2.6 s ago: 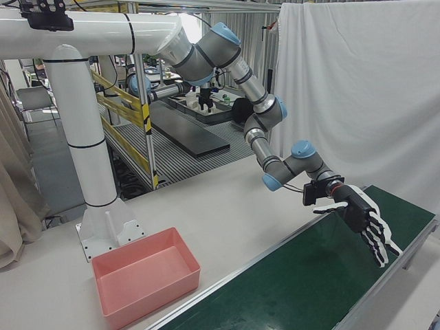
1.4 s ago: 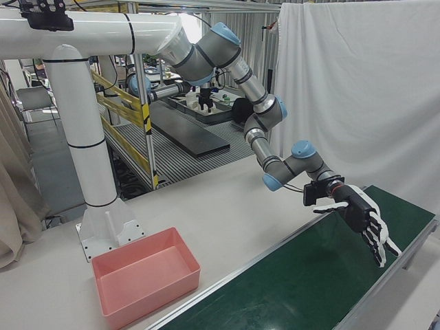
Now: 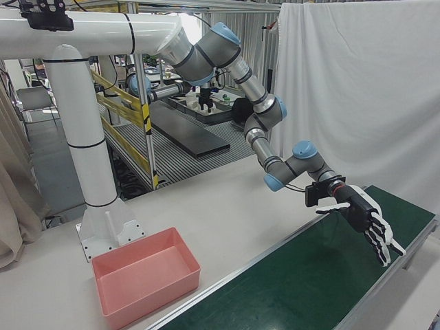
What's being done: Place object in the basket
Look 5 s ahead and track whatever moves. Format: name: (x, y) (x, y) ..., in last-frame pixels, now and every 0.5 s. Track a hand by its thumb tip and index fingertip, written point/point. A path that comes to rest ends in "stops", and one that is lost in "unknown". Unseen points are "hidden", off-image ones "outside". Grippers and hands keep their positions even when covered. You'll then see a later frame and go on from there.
clear plastic bottle with red cap: hidden hidden hidden hidden (189, 329) (204, 329) (218, 324) (232, 320) (245, 314) (258, 304) (268, 296)
five-fingered robot hand: (317, 211)/(404, 254) (318, 210)/(405, 252) (318, 209)/(405, 251) (318, 209)/(405, 251) (317, 209)/(405, 251) (316, 210)/(404, 253) (312, 214)/(400, 259) (309, 218)/(396, 264) (305, 221)/(392, 270) (301, 222)/(389, 275) (292, 228)/(380, 286)

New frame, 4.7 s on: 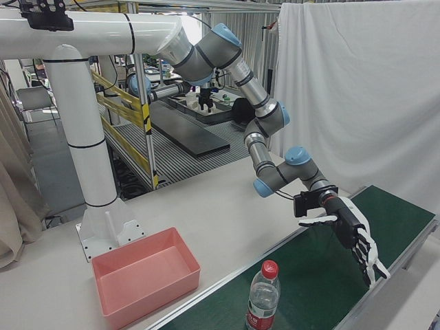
clear plastic bottle with red cap: (263, 300) (271, 294) (279, 288) (288, 281) (296, 273) (308, 258) (274, 234) (231, 207) (196, 192) (176, 197) (164, 220)
five-fingered robot hand: (300, 223)/(388, 277) (287, 232)/(376, 292) (275, 241)/(363, 306) (265, 245)/(353, 314) (260, 246)/(344, 314) (293, 257)/(319, 262) (257, 231)/(274, 231) (205, 198)/(224, 205) (166, 177)/(185, 190) (148, 180)/(166, 195) (147, 174)/(163, 198)

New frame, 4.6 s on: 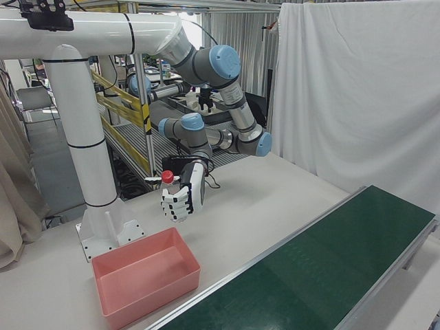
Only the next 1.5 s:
clear plastic bottle with red cap: (174, 198) (162, 223) (151, 249) (140, 273)
five-fingered robot hand: (146, 180)/(164, 196) (148, 173)/(163, 199) (149, 165)/(162, 202) (151, 158)/(162, 204)

